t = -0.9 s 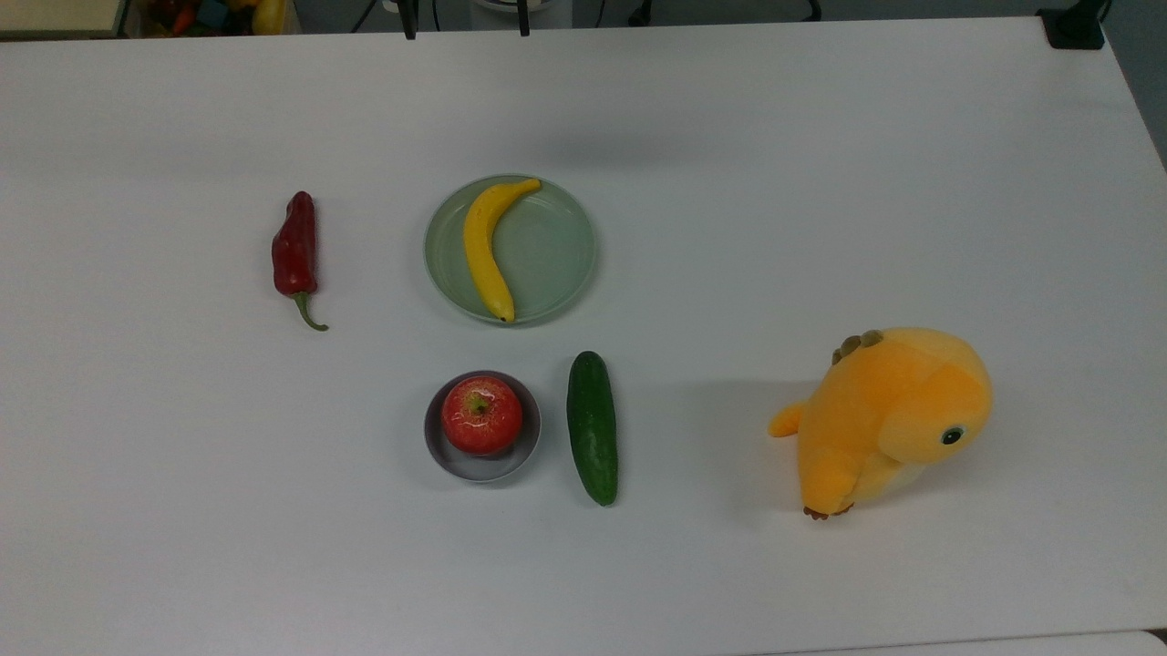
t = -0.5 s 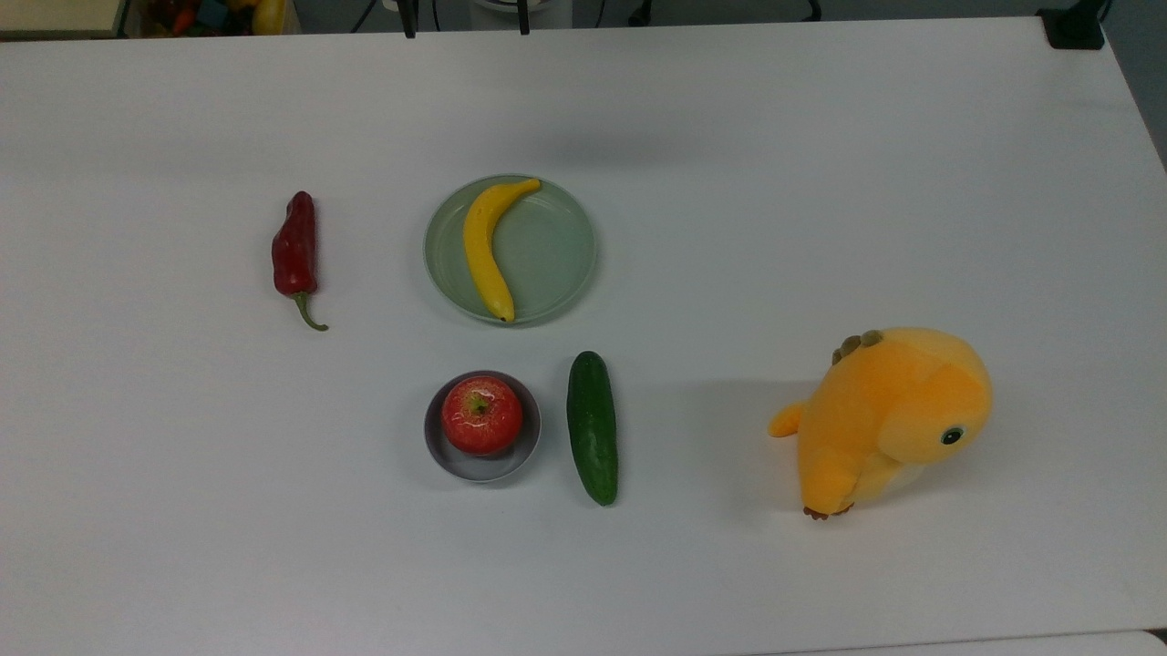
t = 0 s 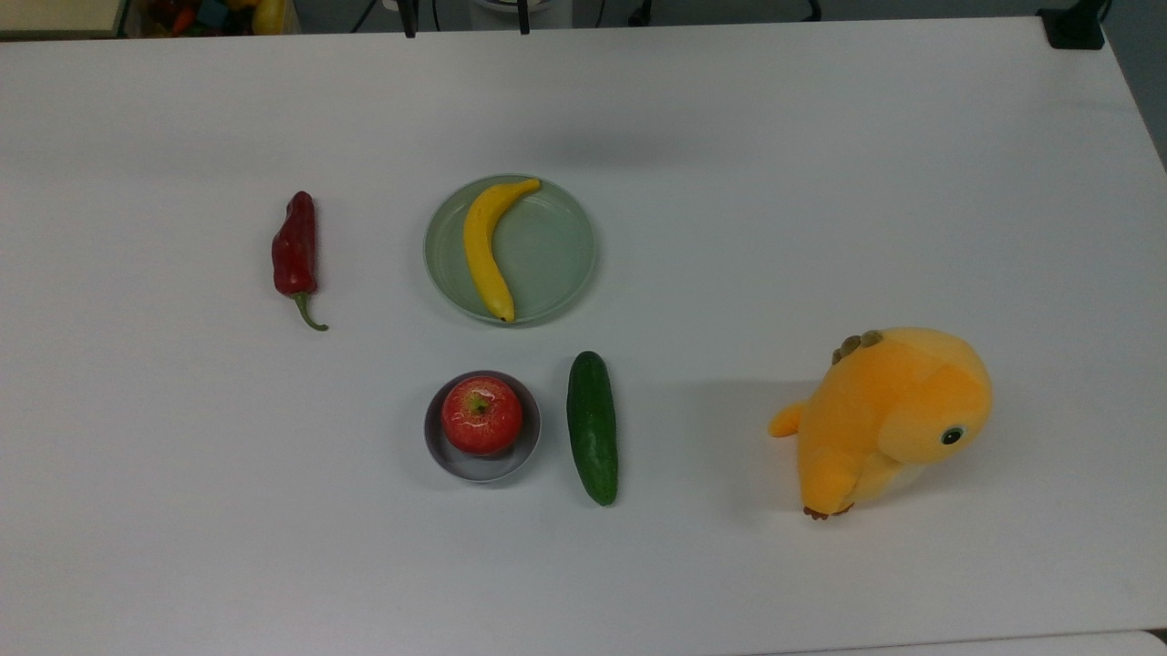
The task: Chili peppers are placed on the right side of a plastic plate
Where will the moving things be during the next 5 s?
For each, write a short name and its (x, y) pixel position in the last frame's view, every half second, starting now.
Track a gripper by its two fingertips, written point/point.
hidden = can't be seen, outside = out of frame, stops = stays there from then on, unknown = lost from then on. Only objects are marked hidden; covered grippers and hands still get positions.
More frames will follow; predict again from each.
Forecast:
red chili pepper: (295, 255) (295, 255) (295, 255) (295, 255) (295, 255) (295, 255) (295, 255) (295, 255) (297, 255) (294, 243) (316, 226)
gripper: (414, 30)/(516, 25) (416, 29)/(517, 23) (400, 26)/(497, 6) (271, 44)/(372, 29) (197, 118)/(291, 111) (217, 186)/(302, 183) (240, 226)/(318, 224) (268, 238)/(322, 235) (282, 240)/(312, 238) (274, 225)/(306, 223) (302, 208)/(333, 206)

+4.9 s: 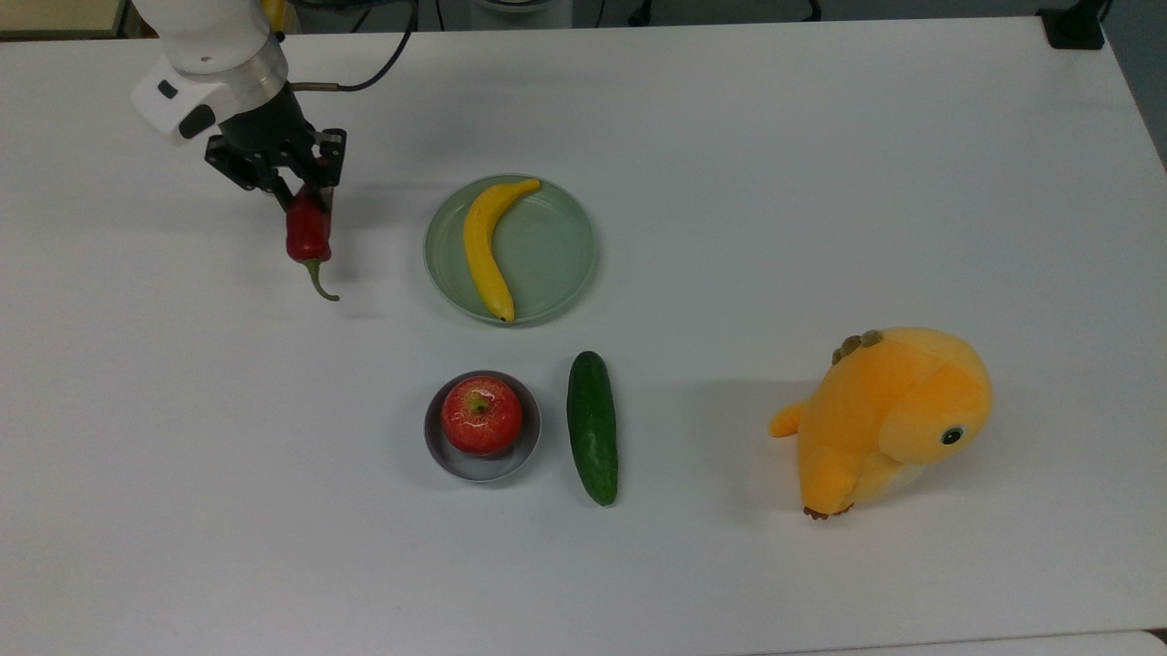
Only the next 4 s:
red chili pepper: (308, 224) (358, 239) (379, 246) stops
gripper: (292, 206)/(323, 203) (342, 219)/(371, 216) (361, 228)/(390, 224) (351, 229)/(398, 222) (325, 225)/(400, 215) (294, 104)/(383, 98) outside outside (462, 33)/(561, 28)

